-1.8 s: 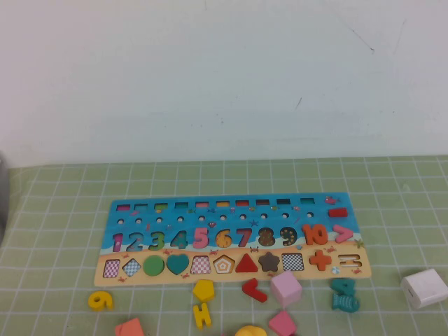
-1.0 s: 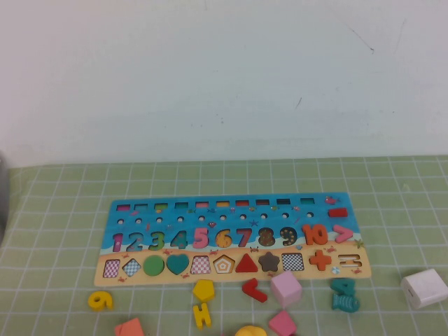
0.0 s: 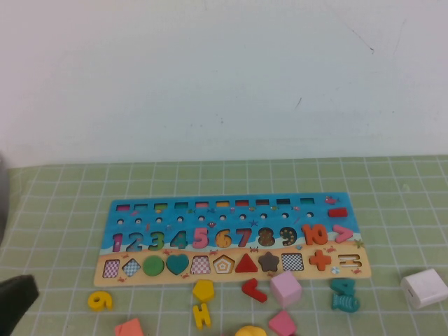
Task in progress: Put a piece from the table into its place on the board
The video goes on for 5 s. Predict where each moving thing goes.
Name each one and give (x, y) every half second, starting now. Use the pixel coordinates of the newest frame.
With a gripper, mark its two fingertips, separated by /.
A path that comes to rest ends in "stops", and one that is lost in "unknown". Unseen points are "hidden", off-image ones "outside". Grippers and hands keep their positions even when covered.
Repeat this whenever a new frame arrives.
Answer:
robot's left gripper: (34, 290)/(34, 290) (60, 239)/(60, 239) (70, 221)/(70, 221) (75, 224)/(75, 224) (88, 251)/(88, 251) (87, 270)/(87, 270) (105, 279)/(105, 279) (95, 268)/(97, 290) (94, 270)/(91, 296) (96, 279)/(94, 302) (96, 287)/(93, 310)

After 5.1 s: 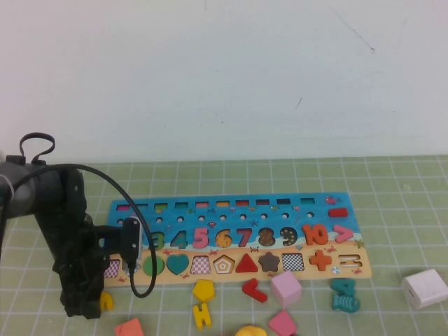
yellow number 6 piece: (102, 301) (102, 310) (102, 318) (102, 318) (102, 318) (102, 318) hidden hidden (104, 317) (104, 318) (106, 307)
robot's left gripper: (95, 291)/(92, 314) (93, 300)/(91, 314) (87, 317)/(86, 319) (91, 282)/(91, 282) (130, 262)/(130, 262) (104, 277)/(104, 277) (93, 298)/(98, 315) (90, 295)/(99, 326) (99, 303)/(103, 329) (97, 314)/outside (95, 322)/outside

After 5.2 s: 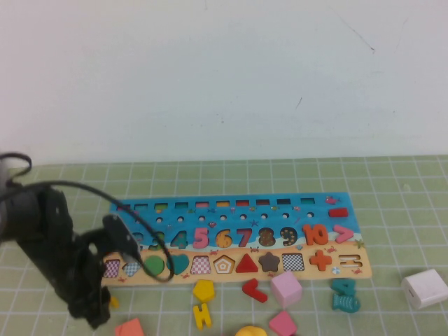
yellow number 6 piece: (106, 302) (167, 211) hidden hidden (225, 239) stops
robot's left gripper: (94, 305)/(101, 319) (159, 222)/(168, 230) (214, 216)/(224, 227) (216, 216)/(231, 222) (219, 243)/(234, 246) (218, 239)/(233, 242) (214, 240)/(230, 244) (213, 240)/(231, 244) (218, 235)/(233, 239) (219, 226)/(232, 229) (212, 223)/(218, 228)

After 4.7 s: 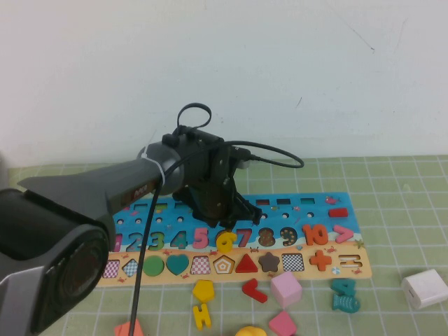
yellow number 6 piece: (225, 242) (225, 242) (225, 242) (225, 242) (224, 242) (220, 241) (215, 237) stops
robot's left gripper: (218, 223)/(230, 227) (202, 230)/(217, 248) (217, 227)/(235, 249) (218, 234)/(236, 255) (221, 241)/(231, 252) (212, 239)/(226, 245) (206, 237)/(220, 242) (205, 236)/(221, 242) (205, 236)/(223, 243) (211, 194)/(220, 198) (191, 182)/(191, 182)

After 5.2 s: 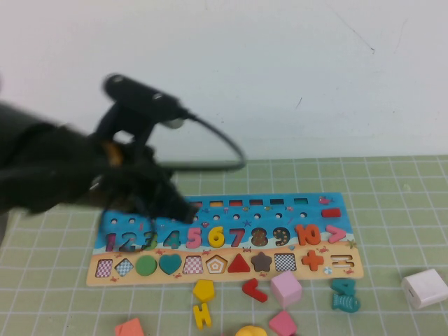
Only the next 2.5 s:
robot's left gripper: (165, 193)/(165, 193) (80, 260)/(80, 260) outside outside outside outside

